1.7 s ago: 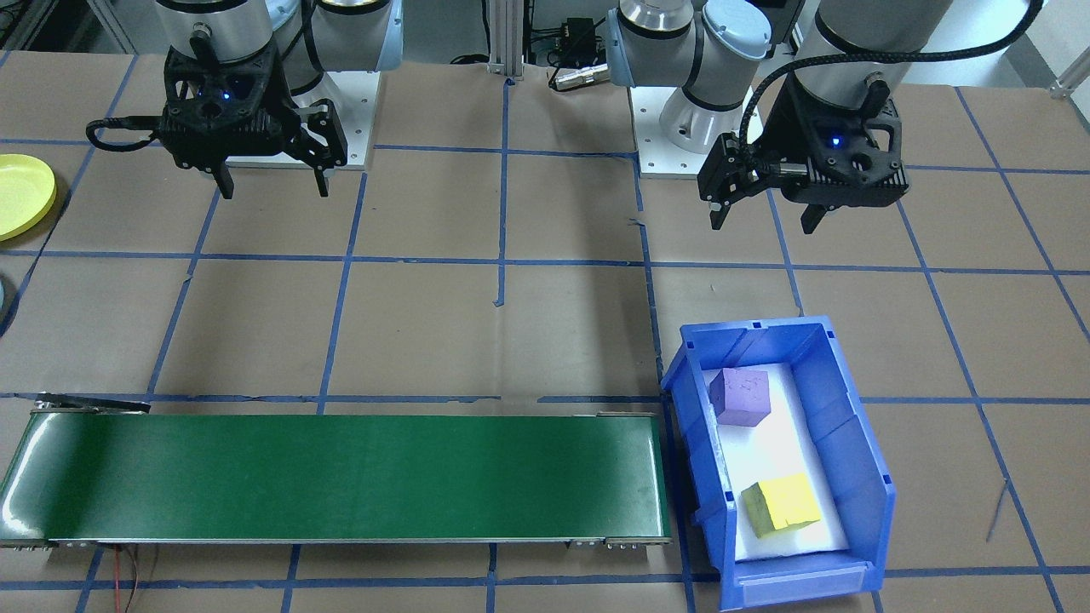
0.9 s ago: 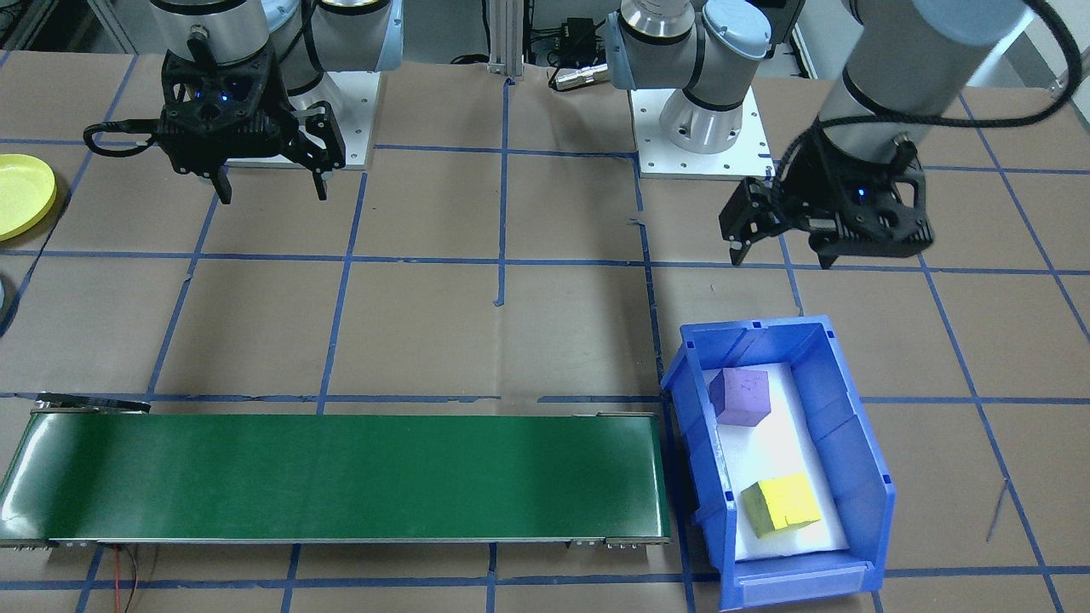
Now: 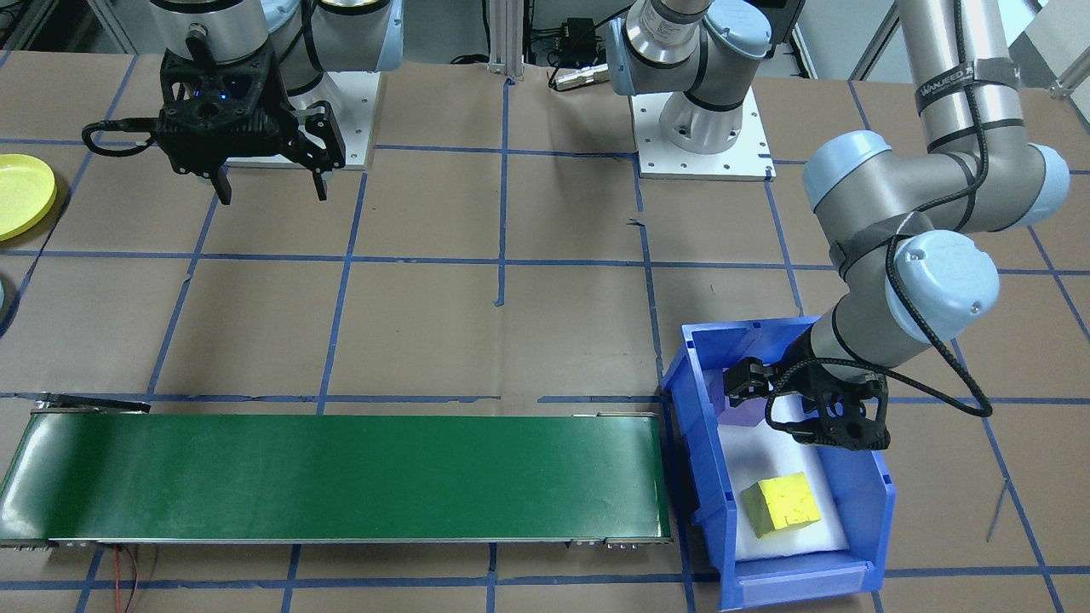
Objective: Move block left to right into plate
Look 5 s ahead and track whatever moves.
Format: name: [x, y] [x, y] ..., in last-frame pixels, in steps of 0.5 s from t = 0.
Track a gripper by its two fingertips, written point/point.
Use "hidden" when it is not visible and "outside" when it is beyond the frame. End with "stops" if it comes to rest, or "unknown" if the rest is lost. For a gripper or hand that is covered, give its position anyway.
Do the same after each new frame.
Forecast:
purple block: [741, 395] [747, 397] [753, 400] [753, 405] [716, 430] [678, 455] [642, 469] [607, 473] [573, 477] [543, 479] [515, 479]
robot's left gripper: [803, 407]/[735, 402] [778, 406]/[721, 401] [749, 402]/[734, 401] [773, 406]/[757, 405] [788, 413]/[769, 414] [691, 451]/[671, 450] [665, 475]/[591, 468] [664, 452]/[589, 447] [771, 434]/[694, 438] [814, 488]/[745, 499] [813, 506]/[746, 517]
robot's right gripper: [320, 195]/[232, 199] [319, 196]/[231, 199] [320, 196]/[231, 199] [320, 196]/[232, 199] [320, 196]/[232, 199] [318, 198]/[230, 202] [284, 236]/[193, 247] [283, 337]/[200, 349] [332, 443]/[257, 448] [377, 466]/[307, 461] [401, 459]/[335, 452]

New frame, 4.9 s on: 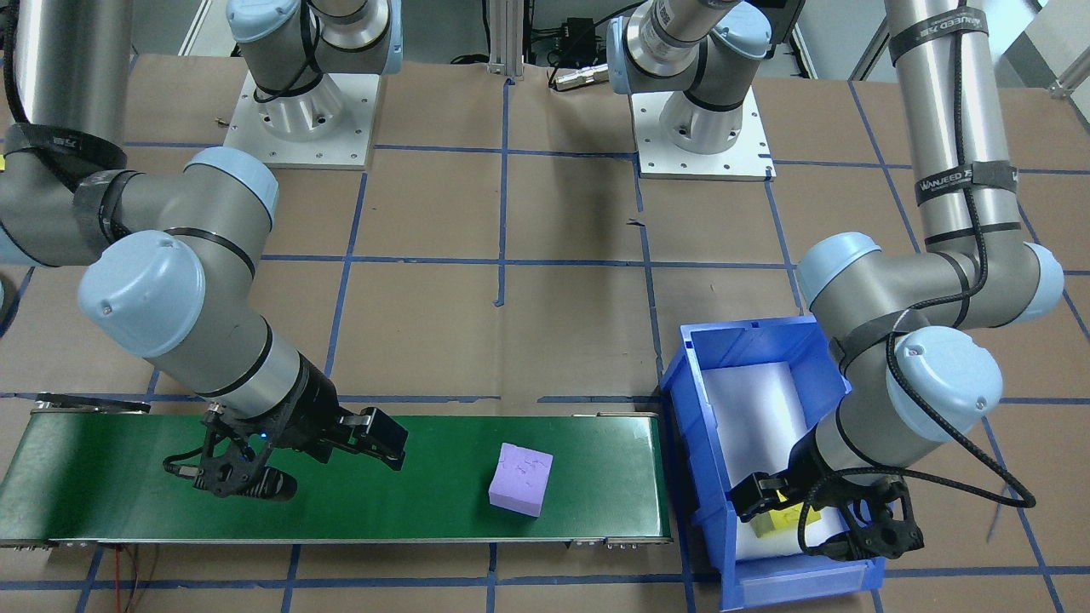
purple block: [521, 479] [493, 479] [465, 480] [437, 481] [408, 482] [379, 484] [352, 485] hidden hidden hidden hidden
yellow block: [780, 506] [780, 506] [780, 506] [789, 480] [769, 454] [676, 439] [639, 464] [623, 467] [609, 468] [594, 470] [571, 470]
robot's left gripper: [811, 505]/[745, 516] [817, 506]/[757, 516] [796, 509]/[772, 513] [814, 501]/[788, 505] [795, 448]/[765, 449] [697, 434]/[668, 432] [654, 466]/[626, 463] [663, 478]/[607, 474] [672, 468]/[598, 463] [706, 394]/[624, 388] [773, 269]/[685, 267]
robot's right gripper: [399, 461]/[332, 454] [404, 455]/[341, 442] [406, 451]/[345, 436] [406, 454]/[346, 438] [411, 462]/[352, 447] [413, 469]/[353, 454] [373, 472]/[351, 470] [227, 468]/[197, 474] outside outside outside

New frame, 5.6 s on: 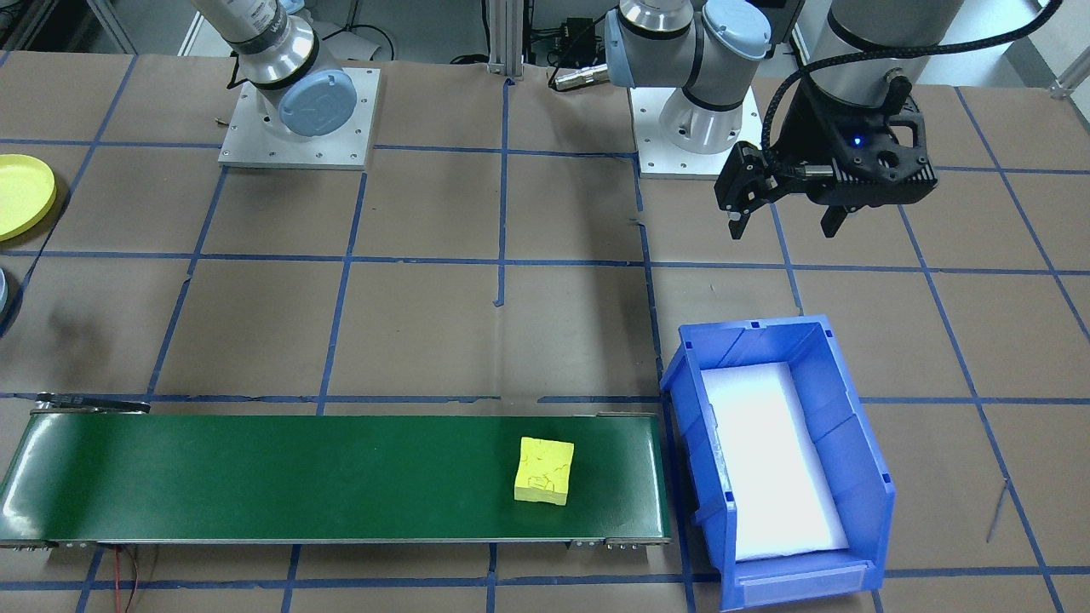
yellow block: [543, 470] [511, 470] [484, 470] [459, 470] [433, 470] [405, 471] [377, 471] [352, 474] [261, 458] [106, 424] [56, 356]
robot's right gripper: outside [83, 328]/[4, 335] [247, 387]/[178, 382] [347, 444]/[286, 422] [369, 450]/[313, 423] [378, 448]/[323, 422] [383, 450]/[328, 425] [378, 457]/[342, 444] [334, 460]/[312, 457] [121, 401]/[91, 403] outside

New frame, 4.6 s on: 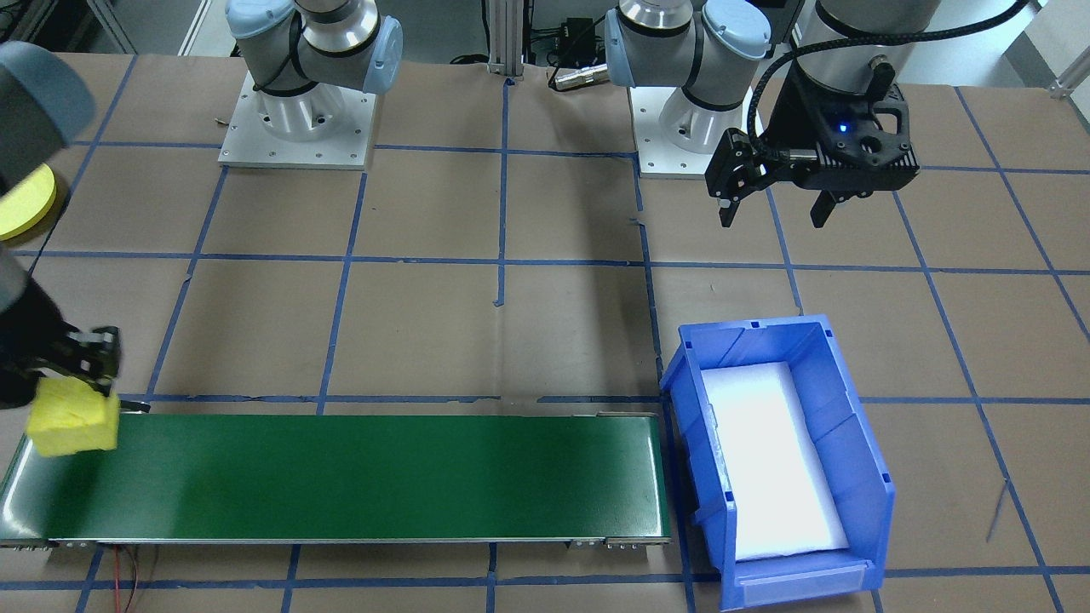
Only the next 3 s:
yellow block: [73, 417] [52, 340] [31, 262] [12, 194] stops
robot's right gripper: [65, 372]/[35, 375] outside outside [10, 170]/outside outside [47, 238]/outside [207, 213]/[123, 202]

